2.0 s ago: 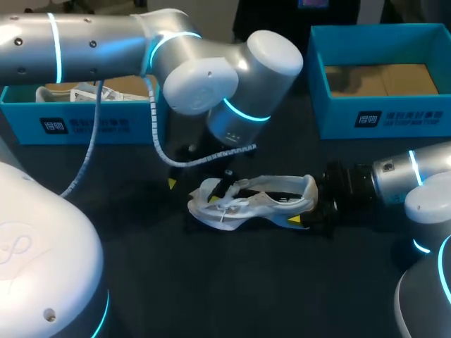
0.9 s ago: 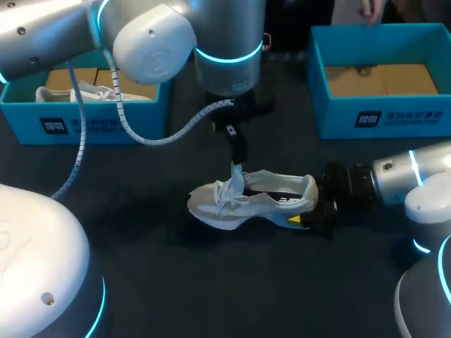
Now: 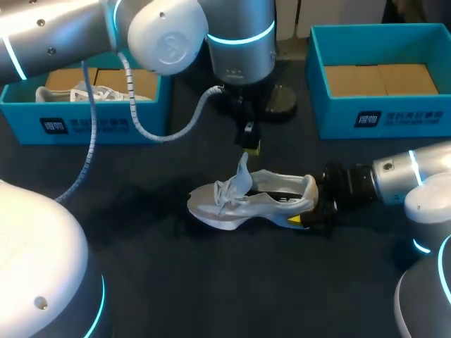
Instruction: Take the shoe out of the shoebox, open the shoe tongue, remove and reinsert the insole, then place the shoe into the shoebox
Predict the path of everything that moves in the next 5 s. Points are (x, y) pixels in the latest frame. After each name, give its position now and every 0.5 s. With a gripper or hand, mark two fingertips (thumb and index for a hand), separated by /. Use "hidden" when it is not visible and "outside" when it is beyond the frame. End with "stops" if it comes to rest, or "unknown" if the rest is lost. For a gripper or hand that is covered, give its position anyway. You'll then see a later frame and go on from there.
phone in pink patterned case: hidden (210, 62) (254, 118) (228, 135) (215, 116) hidden hidden hidden hidden hidden hidden
hand on the left: outside outside (239, 103)/(247, 114) (221, 117)/(233, 116) (206, 102)/(220, 102) outside outside outside outside (233, 14)/(245, 2) (238, 18)/(247, 2)
robot's left gripper: (254, 153)/(254, 153) (254, 153)/(254, 153) (262, 159)/(262, 160) (274, 168)/(274, 169) (277, 184)/(277, 185) (277, 199)/(277, 200) (274, 206)/(274, 206) (275, 210)/(275, 210) (276, 207)/(272, 216) (277, 204)/(273, 215) (274, 201)/(269, 215)

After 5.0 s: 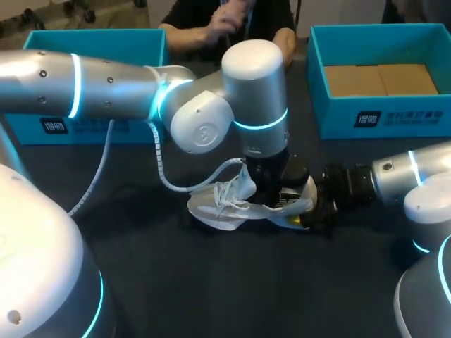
blue and black insole: (256, 203) (256, 201) (256, 199) (255, 198) (256, 194) (260, 189) (267, 190) (270, 193) stops
phone in pink patterned case: hidden hidden hidden hidden hidden (211, 76) (209, 89) hidden hidden hidden hidden
hand on the left: (238, 18)/(247, 2) outside (214, 70)/(215, 79) outside outside outside outside outside outside outside outside
hand on the right: outside outside outside outside (245, 76)/(242, 86) (240, 75)/(238, 86) (238, 80)/(234, 91) (238, 81)/(236, 94) (238, 78)/(242, 92) stops
robot's left gripper: (274, 201)/(269, 215) (273, 201)/(270, 209) (271, 205)/(270, 206) (264, 197)/(264, 197) (261, 188)/(260, 189) (266, 182)/(266, 183) (276, 180)/(276, 180) (284, 170)/(277, 189) (283, 169)/(273, 197) (284, 170)/(274, 200) (286, 167)/(274, 199)

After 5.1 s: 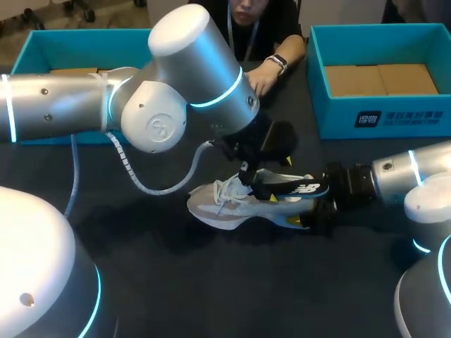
blue and black insole: (271, 193) (271, 193) (271, 193) (271, 193) (271, 193) (275, 188) (279, 184) (294, 164) (315, 133) (332, 104) (330, 79)
hand on the right: (236, 79)/(243, 94) (236, 81)/(244, 97) (233, 80)/(240, 96) (242, 78)/(238, 96) (238, 82)/(237, 98) (236, 80)/(234, 98) (233, 79)/(231, 97) (233, 78)/(230, 98) (235, 79)/(232, 98) (236, 79)/(233, 97) (236, 77)/(233, 91)
robot's left gripper: (286, 167)/(274, 199) (286, 167)/(275, 199) (293, 174)/(284, 210) (293, 175)/(288, 211) (291, 178)/(289, 202) (291, 186)/(291, 195) (294, 184)/(294, 186) (307, 167)/(308, 169) (337, 130)/(337, 131) (353, 90)/(354, 92) (351, 62)/(351, 63)

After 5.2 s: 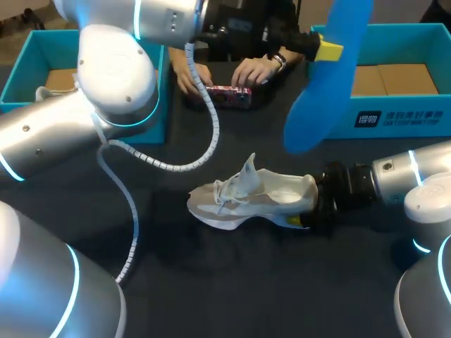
blue and black insole: (330, 68) (320, 69) (310, 70) (301, 84) (292, 97) (287, 106) (284, 113) (282, 115) (281, 118) stops
phone in pink patterned case: (224, 96) (219, 86) (214, 75) (220, 75) (225, 75) (222, 64) (214, 46) (216, 45) (218, 43) stops
hand on the left: (211, 84)/(201, 94) (204, 73)/(198, 83) (197, 62)/(196, 73) outside outside outside outside outside outside outside outside
hand on the right: (236, 76)/(233, 88) (240, 72)/(235, 95) (245, 68)/(237, 103) (242, 70)/(237, 97) (240, 72)/(237, 91) (234, 53)/(227, 67) (225, 20)/(211, 30) (233, 21)/(216, 37) (240, 22)/(221, 43) (247, 23)/(225, 49) (243, 28)/(227, 51)
robot's left gripper: (340, 53)/(340, 54) (333, 53)/(333, 54) (319, 44)/(319, 44) (308, 45)/(308, 45) (296, 63)/(297, 62) (288, 74)/(288, 74) (284, 77)/(284, 77) (286, 82)/(286, 82) (282, 85)/(282, 84) stops

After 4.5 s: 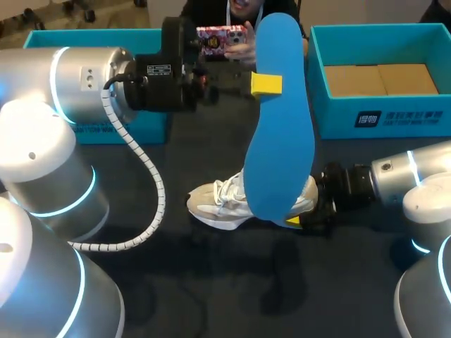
phone in pink patterned case: (220, 42) (219, 44) (220, 47) (223, 51) (224, 56) (223, 58) (225, 58) (226, 59) (225, 56) (225, 52) (225, 51)
hand on the left: outside outside (203, 46)/(213, 54) (206, 51)/(214, 58) (206, 55)/(213, 62) (204, 58)/(213, 65) (208, 58)/(216, 65) (210, 59)/(218, 67) (210, 57)/(217, 64) (210, 53)/(216, 60) (209, 53)/(216, 60)
hand on the right: (247, 23)/(225, 49) (243, 28)/(227, 51) (239, 34)/(228, 57) (236, 42)/(229, 66) (234, 47)/(231, 73) (234, 49)/(230, 76) (241, 49)/(232, 74) (242, 51)/(233, 74) (240, 49)/(232, 69) (239, 47)/(231, 64) (239, 45)/(230, 62)
robot's right gripper: (286, 222)/(285, 193) (291, 220)/(292, 193) (296, 218)/(296, 191) (296, 219)/(296, 192) (294, 217)/(294, 189) (294, 215)/(294, 188) (297, 212)/(297, 185) (300, 211)/(301, 184) (305, 209)/(306, 180) (313, 202)/(313, 172) (308, 200)/(311, 170)

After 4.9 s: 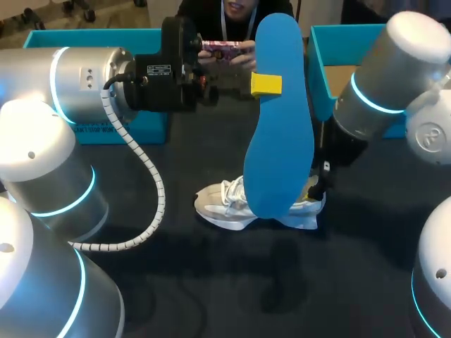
white sneaker: (259, 201) (259, 201) (259, 201) (259, 201) (259, 201) (259, 201) (260, 202) (260, 200) (259, 189) (259, 183) (260, 178)
phone in pink patterned case: (225, 51) (225, 51) (225, 51) (224, 49) (223, 43) (222, 36) (222, 35) (222, 36) (222, 36) (221, 34) (220, 33)
hand on the left: (209, 53)/(216, 60) (208, 52)/(215, 59) (208, 52)/(215, 58) (205, 47)/(214, 54) (200, 35)/(212, 45) (196, 22)/(211, 35) (194, 18)/(210, 32) stops
hand on the right: (240, 45)/(230, 63) (238, 45)/(230, 62) (236, 44)/(230, 61) (235, 40)/(230, 57) (235, 32)/(229, 51) (235, 24)/(229, 45) (236, 22)/(230, 44) (236, 24)/(230, 46) (235, 24)/(230, 46) (234, 21)/(229, 43) (233, 20)/(229, 42)
robot's right gripper: (308, 200)/(311, 170) (307, 199)/(309, 168) (299, 198)/(301, 168) (300, 195)/(302, 166) (292, 189)/(292, 160) (283, 197)/(282, 171) (280, 196)/(279, 181) (280, 195)/(280, 194) (280, 190)/(281, 189) stops

